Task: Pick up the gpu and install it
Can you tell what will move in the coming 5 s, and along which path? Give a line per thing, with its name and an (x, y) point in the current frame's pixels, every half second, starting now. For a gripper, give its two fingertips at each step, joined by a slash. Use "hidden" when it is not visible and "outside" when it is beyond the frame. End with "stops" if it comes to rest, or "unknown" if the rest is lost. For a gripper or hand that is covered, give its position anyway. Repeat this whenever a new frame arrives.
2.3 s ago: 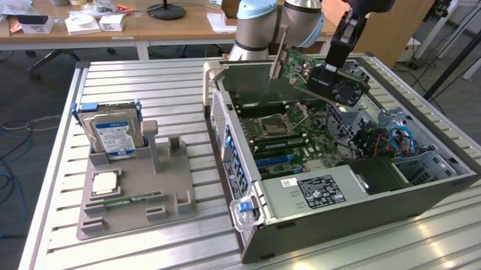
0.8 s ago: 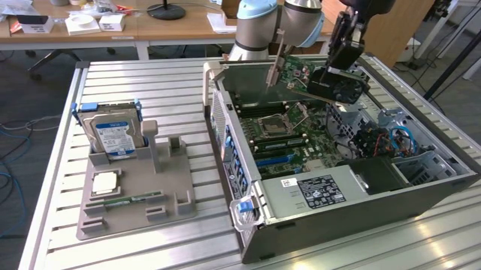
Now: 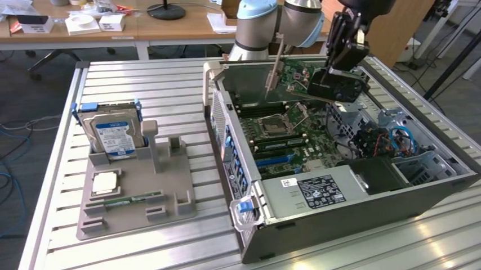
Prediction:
green graphics card with black cooler: (316, 79) (316, 80) (316, 81) (316, 82) (316, 83) (316, 83) (316, 85) (315, 87) (315, 89) (314, 90) (314, 92)

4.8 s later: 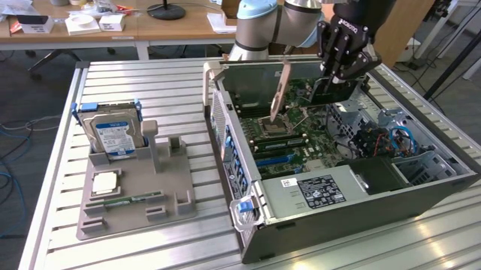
green graphics card with black cooler: (314, 92) (313, 94) (312, 96) (311, 99) (309, 102) (308, 104) (308, 105) (307, 105) (306, 108) (304, 111) (303, 113)
gripper: (323, 85)/(328, 91) (321, 87)/(326, 93) (320, 89)/(325, 95) (319, 93)/(324, 99) (317, 97)/(322, 103) (316, 100)/(321, 105) (316, 100)/(321, 106) (316, 101)/(320, 106) (315, 103)/(319, 108) (313, 106)/(317, 112) (312, 110)/(315, 116)

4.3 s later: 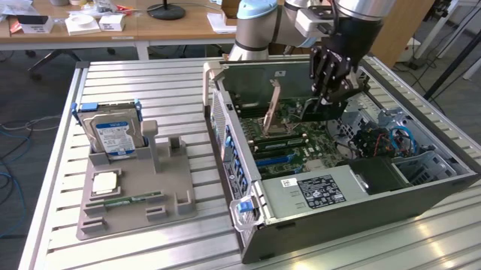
green graphics card with black cooler: (305, 110) (303, 112) (302, 114) (300, 117) (299, 118) (299, 119) (299, 121) (298, 122) stops
gripper: (314, 105)/(318, 110) (312, 108)/(316, 114) (310, 112)/(314, 118) (309, 114)/(312, 119) (309, 114)/(312, 120) (310, 114)/(313, 120) (309, 116)/(312, 121) (307, 118)/(311, 124) (306, 120)/(309, 126) stops

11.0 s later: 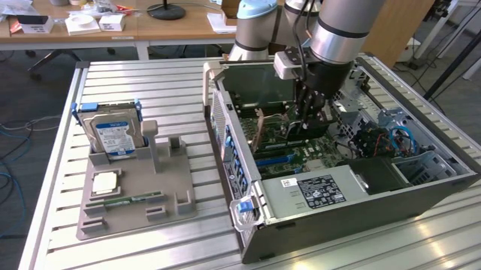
gripper: (298, 127)/(301, 132) (298, 127)/(301, 133) (296, 132)/(299, 138) (296, 133)/(299, 139) (296, 133)/(299, 139) (294, 133)/(297, 139) stops

